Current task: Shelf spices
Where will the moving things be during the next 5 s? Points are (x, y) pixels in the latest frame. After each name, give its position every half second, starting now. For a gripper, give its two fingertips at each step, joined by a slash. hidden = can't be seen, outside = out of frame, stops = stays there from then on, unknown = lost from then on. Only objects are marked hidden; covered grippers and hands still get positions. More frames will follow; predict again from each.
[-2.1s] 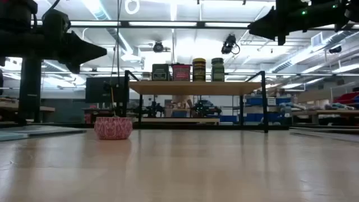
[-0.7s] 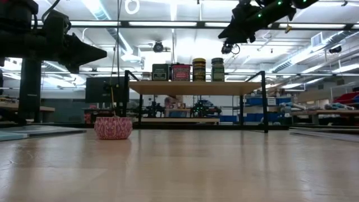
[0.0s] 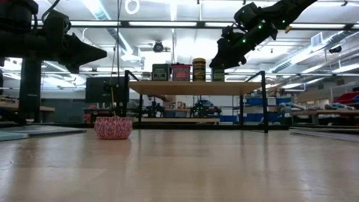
green oregano bottle: (218, 70) (219, 68) (226, 55) (243, 2) (235, 48) (237, 98) (231, 112) (228, 111) stops
robot's left gripper: (107, 56)/(107, 55) (107, 56)/(107, 56) (107, 57)/(107, 56) (107, 57)/(107, 56) (107, 56)/(107, 56) (107, 56)/(107, 56) (107, 56)/(107, 56) (107, 57)/(107, 56) (107, 57)/(107, 56) (107, 56)/(107, 56) (108, 39)/(111, 36)
robot's right gripper: (209, 67)/(217, 70) (209, 65)/(214, 67) (219, 43)/(224, 45) outside (228, 34)/(230, 43) (226, 83)/(230, 87) (219, 96)/(224, 99) (215, 91)/(221, 95) (213, 63)/(218, 72) (224, 25)/(229, 33) (226, 28)/(232, 34)

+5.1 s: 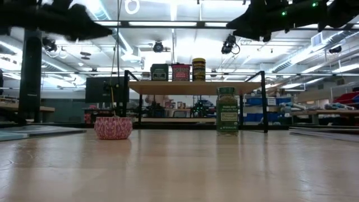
small glass spice jar: (146, 78) (146, 78) (146, 78) (146, 78) (145, 78) (144, 65) (154, 44) (158, 63) (152, 94) (141, 116) (140, 120)
robot's left gripper: (110, 34)/(115, 32) (138, 40)/(142, 43) (142, 69)/(140, 70) (147, 83)/(146, 82) (148, 84)/(147, 84) (147, 68)/(146, 66) (160, 44)/(160, 38) (164, 59)/(168, 53) (157, 102)/(161, 101) (141, 122)/(143, 124) (144, 121)/(148, 124)

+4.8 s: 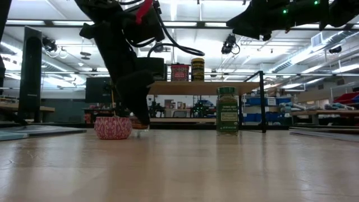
dark green black pepper tin: (159, 74) (159, 74) (159, 74) (159, 74) (159, 74) (159, 74) (159, 67) (164, 54) (180, 47) (177, 67) (174, 87)
robot's left gripper: (144, 121)/(147, 124) (152, 109)/(159, 110) (162, 55)/(165, 59) (154, 52)/(154, 54) (155, 61)/(155, 60) (158, 79)/(157, 79) (160, 72)/(160, 72) (165, 42)/(164, 38) (179, 53)/(179, 49) (177, 98)/(177, 96) (171, 109)/(171, 109)

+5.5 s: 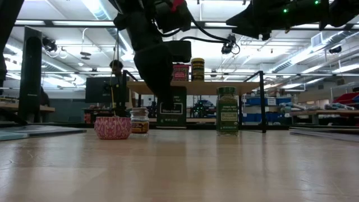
dark green black pepper tin: (172, 107) (173, 115) stops
red smoked paprika tin: (180, 74) (180, 74) (180, 74) (180, 74) (180, 74) (180, 74) (180, 74) (179, 73) (186, 67) (198, 58) (210, 48)
robot's left gripper: (170, 110)/(170, 109) (173, 108)/(173, 107) (178, 53)/(179, 53) (172, 38)/(174, 39) (173, 60)/(176, 61) (177, 63)/(179, 63) (178, 76)/(179, 75) (178, 77)/(179, 76) (173, 53)/(173, 49) (181, 40)/(180, 33) (202, 53)/(202, 42)
robot's right gripper: (226, 23)/(231, 30) (226, 23)/(231, 30) (226, 23)/(231, 31) (226, 21)/(231, 28) (226, 21)/(231, 28) (226, 21)/(231, 28) (226, 21)/(231, 29) (226, 22)/(231, 29) (226, 22)/(231, 29) (226, 22)/(231, 29) (229, 15)/(234, 23)

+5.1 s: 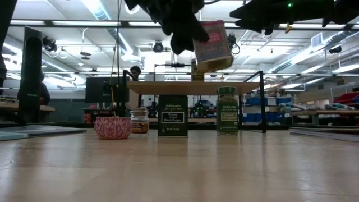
red smoked paprika tin: (212, 47) (215, 68) (218, 88) (218, 109) (215, 116) stops
robot's left gripper: (207, 54)/(207, 44) (216, 90)/(219, 84) (213, 101)/(217, 96) (214, 101)/(218, 96) (213, 83)/(219, 76) (199, 13)/(204, 5) outside outside outside stops
robot's right gripper: (230, 15)/(235, 23) (229, 16)/(235, 24) (229, 16)/(235, 24) (229, 16)/(235, 24) (229, 16)/(235, 24) (229, 20)/(235, 28) (211, 39)/(219, 46) (202, 61)/(211, 68) (193, 64)/(203, 70) (190, 69)/(199, 74) (190, 67)/(196, 71)

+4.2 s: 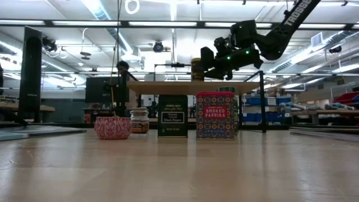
yellow-lidded onion salt canister: (197, 70) (197, 70) (197, 63) (210, 39) (233, 37) (259, 68) (271, 90) (272, 97) (266, 104) (259, 109) (254, 111)
robot's left gripper: outside outside outside (141, 2)/(147, 2) (140, 19)/(147, 20) (145, 25)/(154, 25) (159, 16)/(168, 12) (161, 14)/(170, 8) stops
robot's right gripper: (191, 69)/(202, 75) (191, 69)/(199, 73) (190, 60)/(195, 64) (201, 29)/(205, 35) (224, 26)/(226, 34) (252, 61)/(253, 70) (263, 83)/(264, 89) (261, 88)/(263, 93) (254, 94)/(258, 99) (245, 101)/(249, 105) (241, 100)/(248, 105)

